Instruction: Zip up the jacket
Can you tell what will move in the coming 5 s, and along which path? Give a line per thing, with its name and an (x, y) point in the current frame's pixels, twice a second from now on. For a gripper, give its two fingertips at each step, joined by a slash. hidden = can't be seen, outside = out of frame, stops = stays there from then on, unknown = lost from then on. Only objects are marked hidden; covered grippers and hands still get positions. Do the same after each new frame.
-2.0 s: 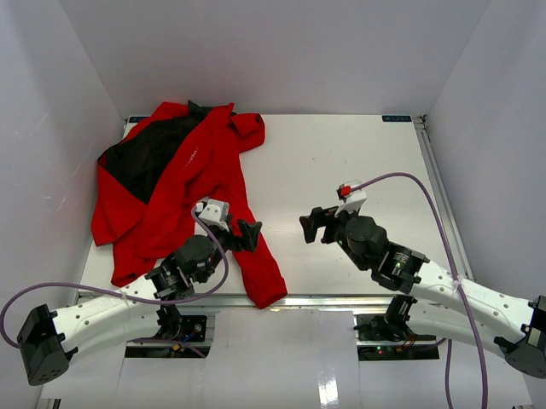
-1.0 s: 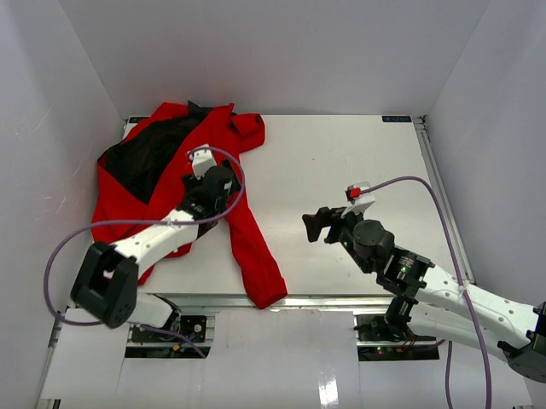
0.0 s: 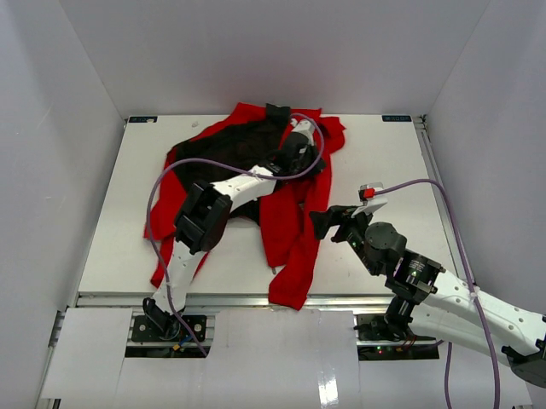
red jacket with black lining: (250, 193) (293, 193) stops
robot's left gripper: (322, 164)/(322, 164) (301, 171)/(318, 171) (265, 218)/(281, 219) (221, 202)/(239, 195) (207, 214)/(225, 206) (241, 222)/(257, 222) (242, 228)/(258, 228) (230, 224)/(247, 222) (233, 228)/(250, 228) (249, 242)/(263, 244) (267, 248)/(276, 253)
robot's right gripper: (310, 212)/(336, 207) (311, 213)/(336, 208) (300, 216)/(327, 214) (326, 231)/(351, 238) (344, 190)/(371, 196) (307, 219)/(331, 215) (293, 245)/(315, 237) (296, 254)/(311, 247) (303, 248)/(303, 248) (299, 249)/(299, 249) (284, 246)/(284, 246)

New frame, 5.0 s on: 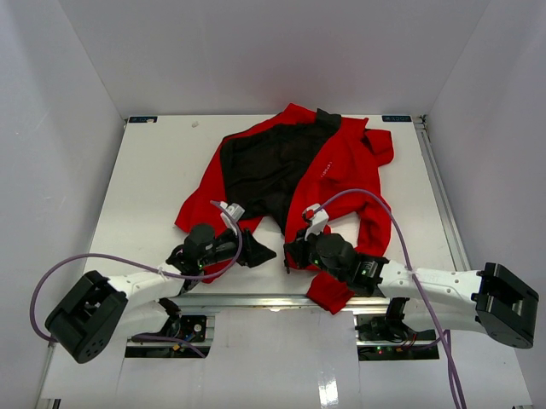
robot's left gripper: (267, 248)/(276, 253) (274, 256)/(282, 262) (275, 255)/(283, 261) (277, 256)/(284, 260) (284, 261)/(284, 261) (281, 261)/(281, 261) (281, 260)/(281, 260) (282, 267)/(282, 267) (283, 266)/(284, 272) (287, 262)/(288, 267) (288, 259)/(291, 265)
robot's right gripper: (284, 246)/(284, 246) (281, 249)/(281, 249) (281, 251)/(281, 251) (279, 252)/(279, 252) (281, 255)/(285, 252) (283, 263)/(291, 257) (280, 269)/(288, 262) (281, 271)/(283, 269) stops

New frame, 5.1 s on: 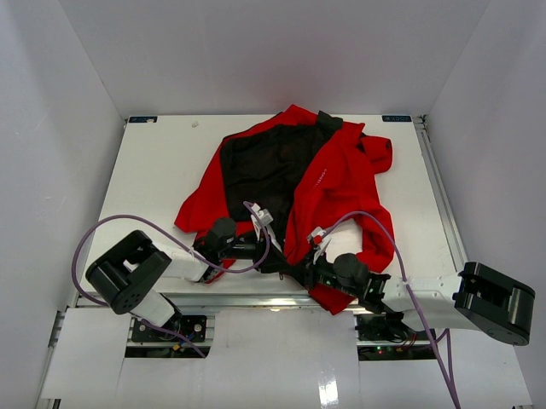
robot's left gripper: (288, 260)/(291, 266) (291, 262)/(291, 262) (292, 261)/(292, 261) (294, 259)/(294, 259) (293, 261)/(293, 261) (283, 225)/(289, 233) (233, 210)/(250, 210) (215, 212)/(230, 210) (217, 222)/(229, 220) (221, 220)/(221, 220) (223, 220)/(223, 220)
robot's right gripper: (284, 270)/(284, 270) (281, 273)/(286, 266) (282, 273)/(287, 265) (285, 265)/(286, 262) (285, 265)/(285, 265) (286, 262)/(286, 262) (289, 256)/(289, 256) stops

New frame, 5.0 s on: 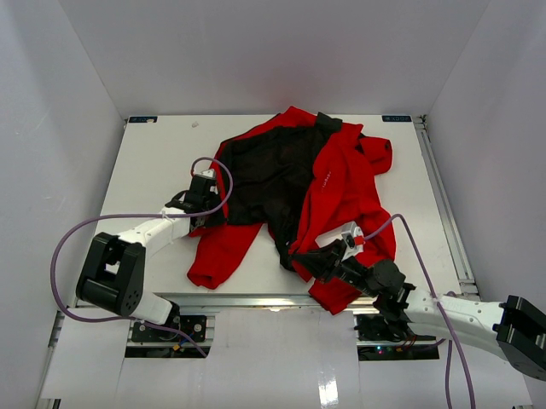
red jacket with black lining: (296, 201) (297, 201) (298, 202) (300, 203) (302, 207) (303, 210) stops
robot's left gripper: (223, 220)/(223, 220) (224, 219)/(224, 219) (227, 215)/(227, 215) (244, 215)/(244, 215) (245, 220)/(245, 220) (246, 227)/(246, 227) stops
robot's right gripper: (293, 254)/(293, 254) (293, 254)/(293, 254) (292, 255)/(292, 255) (286, 258)/(286, 258) (266, 249)/(266, 249) (260, 244)/(260, 244) (257, 243)/(257, 243) (259, 236)/(259, 236) (258, 234)/(258, 234) stops

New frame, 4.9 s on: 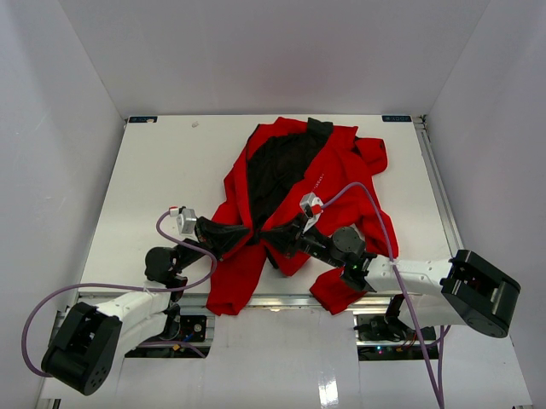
robot's left gripper: (249, 227)/(249, 227) (249, 227)/(249, 227) (251, 228)/(251, 228) (251, 230)/(251, 230) (253, 232)/(253, 232) (255, 234)/(255, 234) (257, 236)/(257, 236) (258, 237)/(258, 239) (258, 237)/(259, 243) (255, 232)/(258, 239) (257, 234)/(258, 236)

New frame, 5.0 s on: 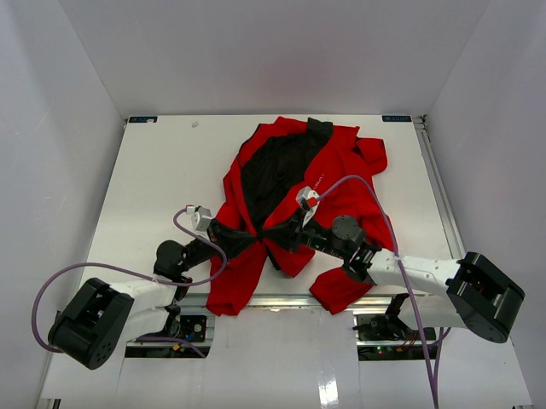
robot's left gripper: (257, 235)/(257, 236) (259, 239)/(259, 239) (260, 244)/(260, 244) (261, 246)/(261, 246) (261, 246)/(261, 246) (261, 244)/(261, 244) (262, 244)/(262, 244) (262, 243)/(262, 243) (264, 246)/(264, 246) stops
robot's right gripper: (261, 231)/(261, 231) (263, 234)/(263, 234) (262, 235)/(262, 235) (263, 236)/(263, 236) (261, 234)/(261, 234) (260, 231)/(260, 231) (259, 230)/(259, 230) (260, 231)/(260, 230) (262, 232)/(268, 225) (275, 223)/(287, 213) (280, 235)/(292, 220)

